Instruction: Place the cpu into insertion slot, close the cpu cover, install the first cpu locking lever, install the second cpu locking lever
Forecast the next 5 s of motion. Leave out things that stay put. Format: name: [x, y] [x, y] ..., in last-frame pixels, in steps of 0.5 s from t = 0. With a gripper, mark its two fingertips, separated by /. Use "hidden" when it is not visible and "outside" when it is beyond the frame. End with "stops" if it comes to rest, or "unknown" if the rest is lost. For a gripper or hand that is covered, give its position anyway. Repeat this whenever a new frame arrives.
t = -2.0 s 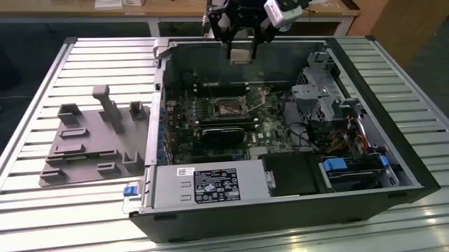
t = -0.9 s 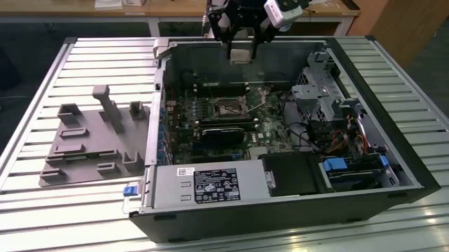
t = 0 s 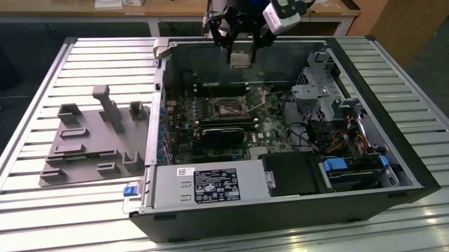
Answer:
silver CPU chip: [240, 60] [240, 63] [240, 66] [239, 68] [239, 71] [239, 73] [239, 74] stops
gripper: [249, 67]/[229, 67] [249, 69]/[230, 70] [249, 72]/[230, 72] [248, 74]/[229, 75] [248, 77]/[229, 77] [248, 79]/[229, 78] [249, 81]/[230, 78] [249, 82]/[231, 79] [249, 84]/[231, 79] stops

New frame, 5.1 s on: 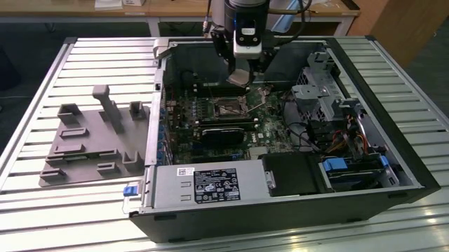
silver CPU chip: [239, 78] [239, 78] [239, 79] [239, 80] [239, 80] [239, 81] [239, 82] [239, 83] [238, 85] [238, 87] [237, 89]
gripper: [250, 86]/[233, 79] [250, 87]/[234, 79] [249, 88]/[235, 80] [249, 90]/[236, 80] [249, 91]/[237, 80] [248, 92]/[237, 81] [248, 93]/[238, 81] [247, 95]/[239, 83] [246, 97]/[240, 84] [245, 99]/[240, 86] [244, 102]/[241, 89]

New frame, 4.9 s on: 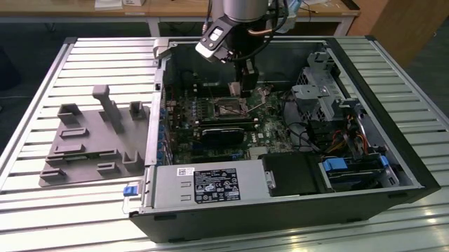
silver CPU chip: [237, 88] [236, 91] [235, 93] [234, 95] [234, 97] [234, 98] [233, 99] [231, 100] [230, 102] stops
gripper: [244, 101]/[241, 88] [243, 103]/[240, 90] [241, 105]/[238, 92] [240, 107]/[237, 94] [240, 109]/[237, 96] [239, 109]/[236, 97] [238, 110]/[236, 98] [236, 111]/[234, 98] [235, 112]/[233, 100] stops

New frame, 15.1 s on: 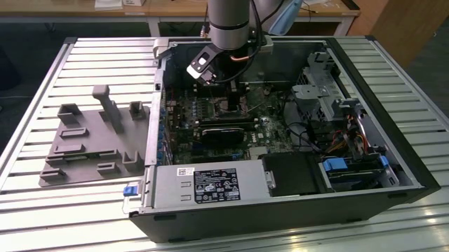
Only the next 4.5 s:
gripper: [232, 113]/[230, 99] [232, 113]/[230, 99] [232, 111]/[230, 101] [232, 109]/[231, 104] [231, 106]/[231, 106] [231, 106]/[231, 106] [231, 105]/[231, 105] [232, 102]/[232, 102] [232, 99]/[232, 99] [232, 97]/[232, 96]

